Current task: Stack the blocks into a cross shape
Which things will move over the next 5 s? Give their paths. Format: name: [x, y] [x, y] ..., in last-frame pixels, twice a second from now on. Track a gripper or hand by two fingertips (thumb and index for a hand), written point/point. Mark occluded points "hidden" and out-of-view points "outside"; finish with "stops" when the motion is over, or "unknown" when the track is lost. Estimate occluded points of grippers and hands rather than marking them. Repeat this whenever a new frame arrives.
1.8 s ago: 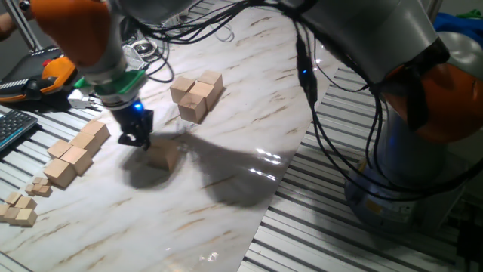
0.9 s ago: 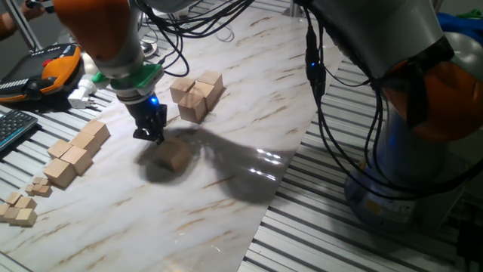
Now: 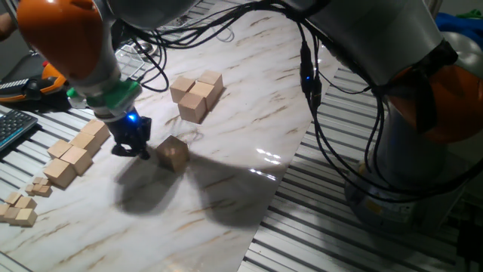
wooden cube: [173, 154] [179, 150] [182, 149] [182, 149] [182, 149] [182, 149] [184, 149] [188, 145] stops
human hand: [21, 15]/[24, 9] [29, 17]/[32, 10] [39, 14]/[42, 8] [41, 14]/[44, 8] [37, 15]/[40, 8] [32, 15]/[35, 8] [29, 17]/[32, 10] [34, 18]/[37, 10] [36, 18]/[39, 11] [34, 18]/[37, 10] [31, 17]/[34, 10]
gripper: [144, 155]/[144, 155] [157, 149]/[157, 149] [161, 144]/[161, 144] [161, 145]/[161, 145] [161, 145]/[161, 145] [161, 145]/[161, 145] [163, 146]/[163, 146] [173, 138]/[173, 138] [180, 131]/[180, 131] [175, 133]/[175, 133] [166, 142]/[166, 142]

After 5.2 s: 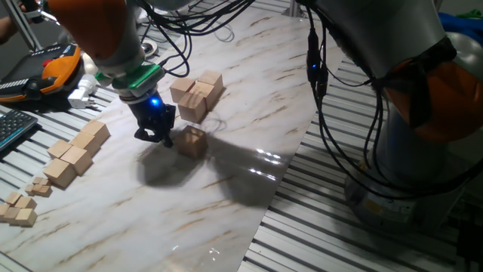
wooden cube: [192, 143] [192, 143] [192, 143] [192, 143] [192, 143] [192, 142] [192, 142] [196, 137] [200, 132] [203, 127] [204, 127]
human hand: [30, 17]/[33, 10] [30, 17]/[33, 10] [25, 17]/[28, 10] [27, 20]/[30, 13] [29, 23]/[32, 17] [29, 27]/[32, 20] [30, 27]/[33, 20] [35, 23]/[38, 16] [37, 22]/[40, 14] stops
gripper: [167, 143]/[167, 143] [168, 144]/[168, 144] [168, 144]/[168, 144] [168, 144]/[168, 144] [173, 147]/[173, 147] [176, 148]/[176, 148] [178, 147]/[178, 147] [181, 139]/[181, 139] [184, 131]/[184, 131] [186, 125]/[186, 125] [187, 124]/[187, 124]

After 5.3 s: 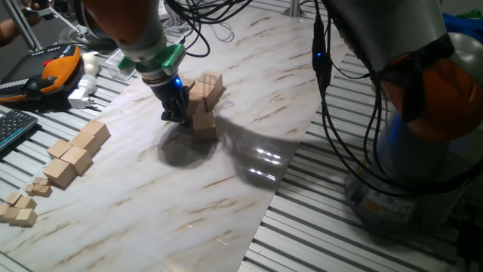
wooden cube: [205, 127] [205, 127] [205, 127] [205, 127] [205, 127] [205, 127] [207, 124] [211, 120] [214, 115] [216, 113] [217, 112]
human hand: [35, 19]/[38, 11] [30, 21]/[33, 13] [27, 24]/[30, 17] [27, 23]/[30, 16] [25, 17]/[28, 10] [29, 19]/[32, 11] [33, 20]/[36, 12] stops
gripper: [186, 124]/[186, 124] [182, 126]/[182, 126] [182, 126]/[182, 126] [182, 126]/[182, 126] [182, 127]/[182, 127] [189, 134]/[189, 134] [195, 133]/[195, 133] [202, 126]/[202, 126] [205, 121]/[205, 121] stops

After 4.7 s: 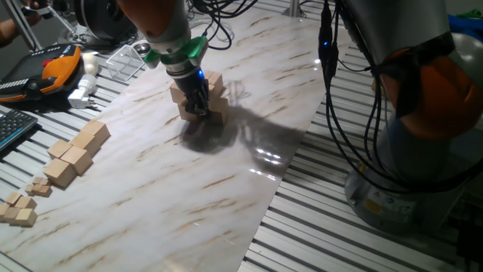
wooden cube: [217, 112] [217, 111] [218, 106] [220, 103] stops
human hand: [35, 17]/[38, 10] [38, 19]/[41, 11] [42, 17]/[45, 10] [42, 16]/[45, 9] [40, 14]/[43, 8] [34, 12]/[37, 6] [21, 11]/[24, 5] outside outside outside outside
gripper: [206, 117]/[206, 117] [211, 117]/[211, 117] [215, 111]/[215, 111] [214, 107]/[214, 107] [213, 105]/[213, 105] [206, 105]/[206, 105] [202, 95]/[202, 95] [199, 80]/[199, 80] [202, 68]/[202, 68] stops

